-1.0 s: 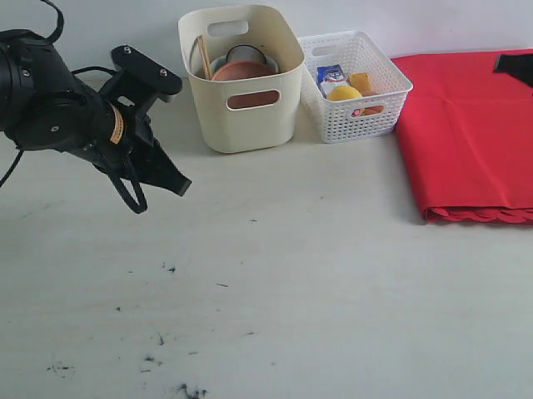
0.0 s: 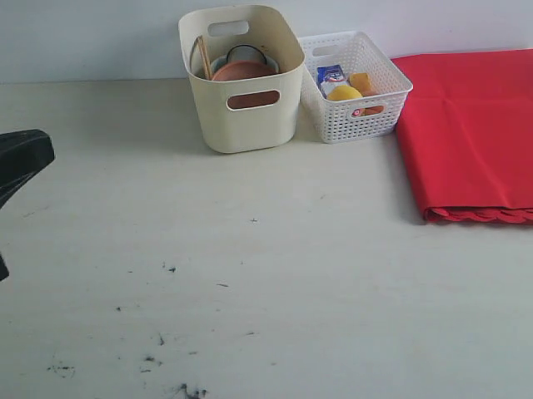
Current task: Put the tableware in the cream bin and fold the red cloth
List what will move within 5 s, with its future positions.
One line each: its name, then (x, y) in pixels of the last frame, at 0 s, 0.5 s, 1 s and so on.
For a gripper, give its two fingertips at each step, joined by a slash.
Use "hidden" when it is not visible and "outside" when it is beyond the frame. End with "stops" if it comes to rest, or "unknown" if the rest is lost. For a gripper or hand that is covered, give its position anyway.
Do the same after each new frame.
robot's left gripper: (69, 150)/(70, 151) outside outside outside stops

